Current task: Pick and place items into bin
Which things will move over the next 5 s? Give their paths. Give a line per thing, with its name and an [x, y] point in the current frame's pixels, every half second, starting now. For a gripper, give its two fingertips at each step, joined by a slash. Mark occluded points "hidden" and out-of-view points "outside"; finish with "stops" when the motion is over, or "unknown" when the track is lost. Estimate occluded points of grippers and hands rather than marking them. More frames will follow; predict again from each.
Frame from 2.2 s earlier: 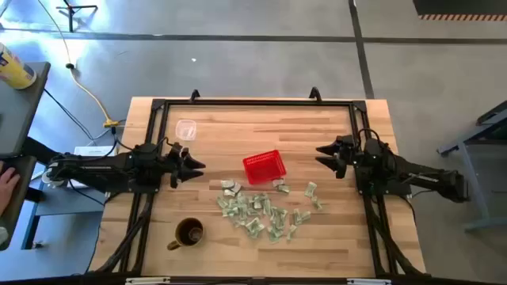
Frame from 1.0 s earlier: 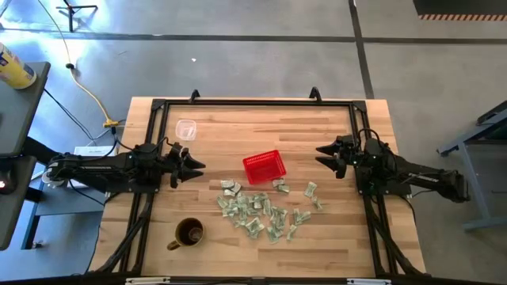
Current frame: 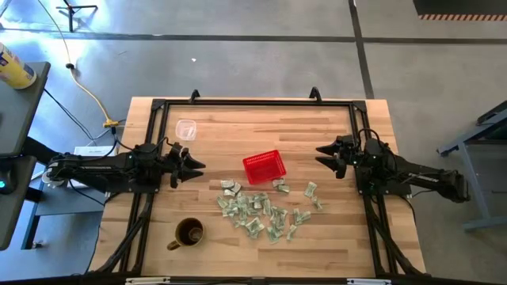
robot's left gripper: [206, 167]/[204, 175] [206, 167]/[204, 175] [206, 162]/[204, 168] [204, 150]/[203, 150] [204, 155]/[205, 155] [204, 149]/[204, 149] stops
robot's right gripper: [316, 157]/[316, 149] [316, 157]/[316, 149] [319, 139]/[324, 133] [321, 136]/[325, 131] [319, 139]/[323, 133] [326, 128]/[327, 125] [351, 117]/[343, 114] [327, 186]/[335, 182] [316, 206]/[326, 201] [315, 204]/[325, 200] [305, 198]/[305, 197]

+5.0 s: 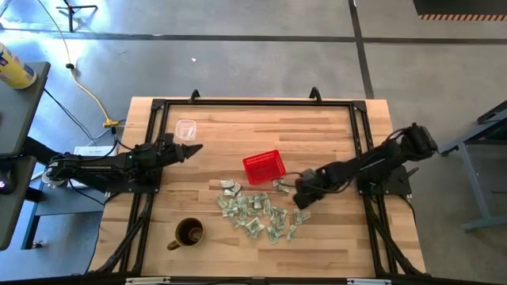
small whitish packet: [227, 184] [227, 184] [227, 184] [227, 184] [227, 184] [227, 184] [227, 184] [240, 178] [256, 172] [265, 171] [267, 172]
robot's left gripper: [202, 147]/[203, 146] [201, 145]/[203, 144] [206, 159]/[205, 160] [212, 165]/[213, 172] [224, 170]/[226, 180] [226, 177]/[225, 188] [226, 179]/[227, 187] [231, 175]/[231, 178] [255, 160]/[255, 163] [257, 162]/[258, 171] [232, 169]/[236, 177]
robot's right gripper: [305, 198]/[305, 197] [271, 161]/[271, 161] [265, 167]/[267, 161] [291, 156]/[297, 144] [311, 160]/[318, 149] [318, 170]/[326, 160] [311, 171]/[319, 162] [310, 172]/[318, 163] [312, 175]/[320, 166] [311, 183]/[314, 170] [293, 185]/[291, 172]

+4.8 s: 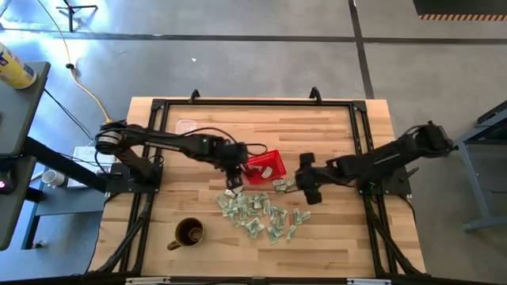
small pale green packet: [293, 181] [292, 182] [291, 182] hidden hidden hidden [274, 175] stops
robot's left gripper: [238, 166]/[241, 175] [225, 168]/[229, 176] [223, 166]/[228, 173] [219, 178]/[223, 184] [220, 186]/[223, 192] [221, 178]/[224, 189] [231, 183]/[231, 195] [232, 185]/[231, 195] [230, 185]/[230, 189] [231, 184]/[228, 200] [232, 189]/[230, 194]
robot's right gripper: [296, 187]/[294, 174] [294, 186]/[292, 174] [298, 185]/[298, 184] [289, 169]/[289, 169] [267, 170]/[267, 170] [270, 171]/[272, 157] [287, 182]/[292, 165] [291, 179]/[297, 163] stops

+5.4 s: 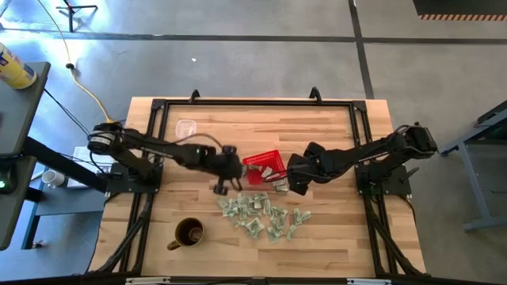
robot's left gripper: [239, 171]/[239, 173] [228, 176]/[228, 178] [230, 169]/[232, 183] [230, 178]/[230, 188] [222, 174]/[222, 177] [261, 169]/[260, 177] [234, 166]/[237, 179] [234, 172]/[241, 184] [224, 180]/[228, 191] [222, 182]/[226, 193] [215, 181]/[219, 192]
robot's right gripper: [294, 174]/[301, 159] [298, 170]/[306, 155] [298, 170]/[305, 154] [298, 170]/[306, 155] [299, 167]/[307, 152] [303, 167]/[311, 152] [308, 174]/[315, 159] [305, 182]/[311, 168] [308, 209]/[307, 192] [308, 227]/[304, 210] [304, 222]/[302, 210]

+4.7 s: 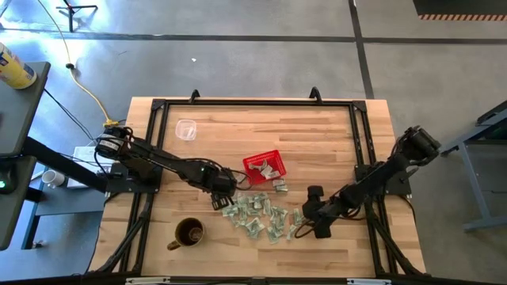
small pale green packet: [305, 216] [305, 216] hidden [269, 162] stops
small pale green packet: hidden [222, 203] [222, 203] [222, 203] hidden hidden hidden hidden [269, 165] stops
robot's left gripper: [219, 182]/[223, 193] [214, 180]/[218, 191] [211, 180]/[216, 190] [218, 187]/[222, 196] [218, 190]/[217, 201] [221, 196]/[221, 207] [220, 197]/[222, 207] [228, 183]/[228, 185] [262, 166]/[262, 170] [244, 170]/[245, 181] [235, 172]/[241, 181]
robot's right gripper: [305, 225]/[303, 208] [305, 217]/[305, 210] [307, 176]/[307, 176] [273, 164]/[273, 164] [272, 168]/[275, 155] [293, 174]/[299, 158] [297, 175]/[305, 159] [297, 173]/[304, 159] [301, 165]/[309, 153] [304, 170]/[310, 157] [306, 177]/[312, 164]

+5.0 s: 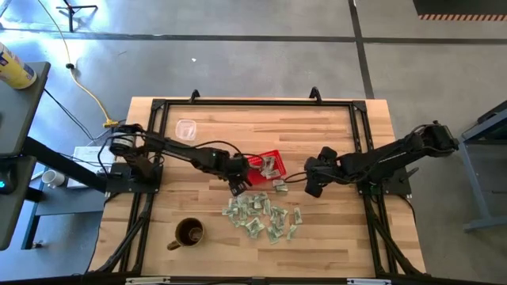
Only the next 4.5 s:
small pale green packet: [281, 188] [281, 188] [281, 188] [281, 188] [281, 188] [284, 186] [288, 182] [277, 172] [267, 165] [267, 165]
robot's left gripper: [235, 172]/[241, 181] [239, 175]/[241, 179] [252, 164]/[252, 166] [259, 155]/[261, 165] [238, 160]/[242, 172] [232, 167]/[234, 176] [231, 167]/[234, 176] [231, 179]/[234, 188] [237, 187]/[241, 196] [231, 192]/[234, 200]
robot's right gripper: [306, 177]/[312, 164] [306, 176]/[312, 164] [305, 173]/[312, 161] [294, 183]/[297, 169] [288, 197]/[289, 183] [281, 192]/[283, 186] [292, 195]/[292, 195] [274, 169]/[275, 167] [291, 182]/[293, 172] [278, 194]/[278, 194]

